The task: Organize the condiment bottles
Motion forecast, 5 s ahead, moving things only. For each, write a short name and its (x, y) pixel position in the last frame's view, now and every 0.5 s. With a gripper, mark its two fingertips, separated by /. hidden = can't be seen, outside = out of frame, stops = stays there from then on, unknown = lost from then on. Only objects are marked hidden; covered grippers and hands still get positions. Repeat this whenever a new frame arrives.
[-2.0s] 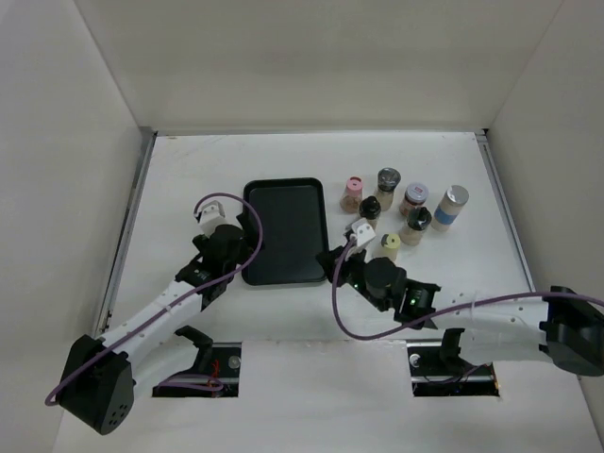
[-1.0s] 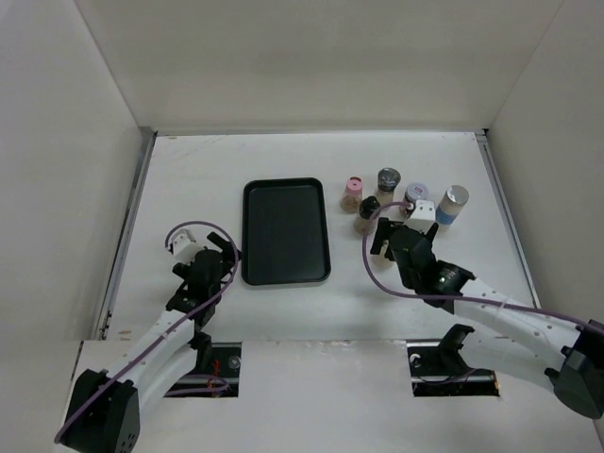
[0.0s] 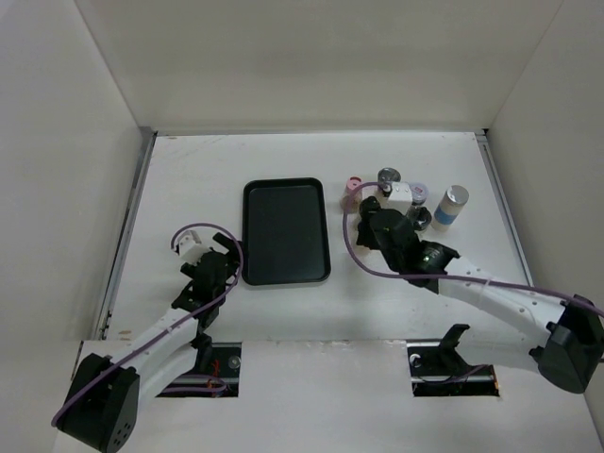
yellow-capped bottle: (365, 240) (279, 195) (264, 197) stops
pink-capped bottle: (352, 194) (352, 194) (352, 194) (352, 194) (352, 194) (352, 194) (342, 186) (287, 180) (284, 190) stops
robot's right gripper: (360, 224)/(378, 225) (266, 183)/(282, 179) (252, 187)/(273, 182) (286, 179)/(294, 177) (341, 176)/(364, 175) (342, 182)/(364, 181) (340, 173)/(356, 172) (281, 174)/(297, 170) (273, 184)/(296, 179) (325, 176)/(337, 175) (357, 204)/(387, 205)

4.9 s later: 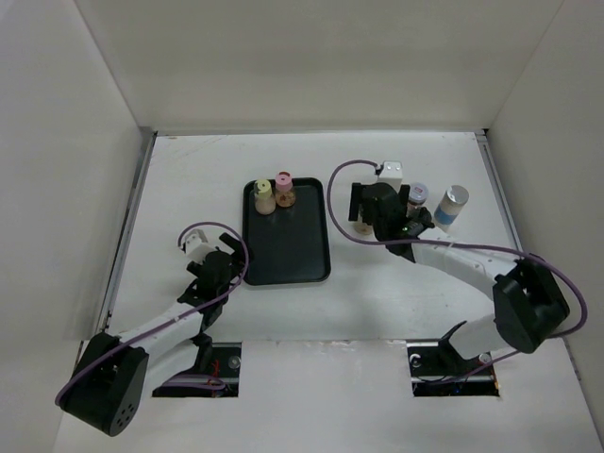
black-capped brown spice bottle: (367, 216) (363, 215) (320, 184) (308, 181) (306, 187) (306, 191) (306, 191) (306, 191) hidden hidden (306, 191)
clear-topped grinder bottle: hidden (386, 189) (386, 189) hidden hidden (386, 189) (383, 189) (363, 194) (296, 212) (273, 218) (261, 221)
robot's right gripper: (357, 203)/(388, 205) (357, 204)/(378, 205) (316, 164)/(338, 163) (297, 182)/(317, 179) (306, 175)/(333, 172) (374, 170)/(406, 175) (375, 176)/(401, 179) (360, 175)/(383, 176) (271, 202)/(294, 195) (245, 216)/(268, 206) (270, 199)/(295, 193)

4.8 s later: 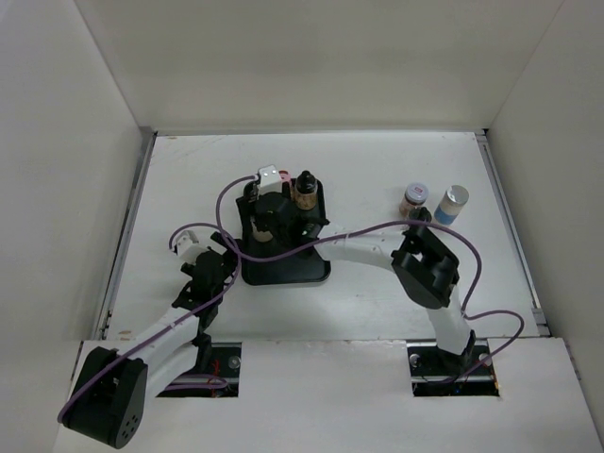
black-capped pale spice bottle: (414, 226) (414, 226) (414, 226) (405, 222) (350, 215) (294, 215) stops
white-lidded jar: (413, 200) (413, 200) (413, 200) (413, 200) hidden (413, 200) (413, 200) hidden hidden (394, 202) (360, 206)
robot's right gripper: (244, 212)/(272, 202) (383, 180)/(393, 182) (408, 212)/(438, 222) (408, 213)/(430, 220) (331, 192)/(354, 192) (280, 212)/(301, 207) (296, 202)/(327, 198) (396, 181)/(426, 192) (404, 184)/(432, 195) (404, 183)/(425, 190) (345, 196)/(367, 197)

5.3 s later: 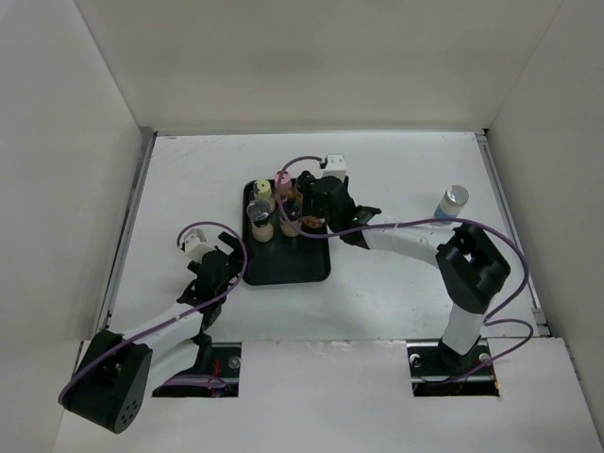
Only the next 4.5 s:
silver-capped blue-label bottle: (450, 208) (450, 208) (450, 208) (450, 208) (447, 206) (384, 218) (298, 234) (279, 241) stops
robot's right gripper: (306, 198)/(328, 196) (296, 200)/(323, 197) (355, 180)/(369, 181) (449, 181)/(479, 199) (440, 189)/(466, 202) (395, 189)/(417, 194) (282, 229)/(303, 221) (259, 238)/(287, 225) (297, 202)/(332, 194) (397, 199)/(429, 210)

